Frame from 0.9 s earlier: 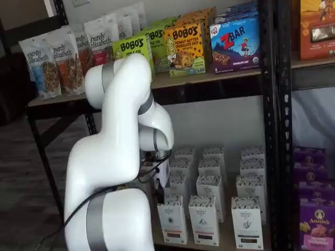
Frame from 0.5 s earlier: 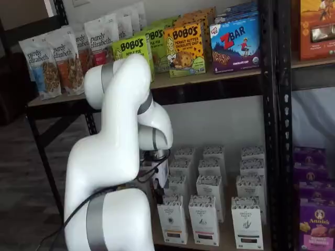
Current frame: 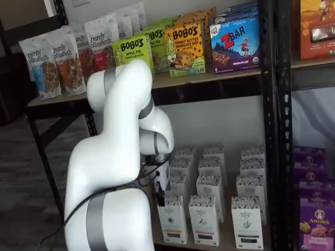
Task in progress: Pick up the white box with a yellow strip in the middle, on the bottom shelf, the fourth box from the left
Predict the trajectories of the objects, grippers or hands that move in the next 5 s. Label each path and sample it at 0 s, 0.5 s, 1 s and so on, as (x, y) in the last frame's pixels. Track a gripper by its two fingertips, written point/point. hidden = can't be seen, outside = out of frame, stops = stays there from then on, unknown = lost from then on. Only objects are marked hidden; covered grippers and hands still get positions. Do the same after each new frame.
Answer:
white box with yellow strip: (173, 220) (173, 220) (173, 220) (173, 220) (173, 220) (173, 220) (173, 220) (172, 220) (169, 223) (165, 225) (162, 226)
gripper: (162, 200)/(167, 186) (164, 202)/(169, 187) (167, 203)/(171, 188) (169, 207)/(173, 193) (169, 210)/(173, 196) (170, 210)/(173, 199) (170, 210)/(173, 201) (169, 209)/(172, 201) (166, 212)/(169, 204) (162, 215)/(165, 206) (157, 214)/(161, 204)

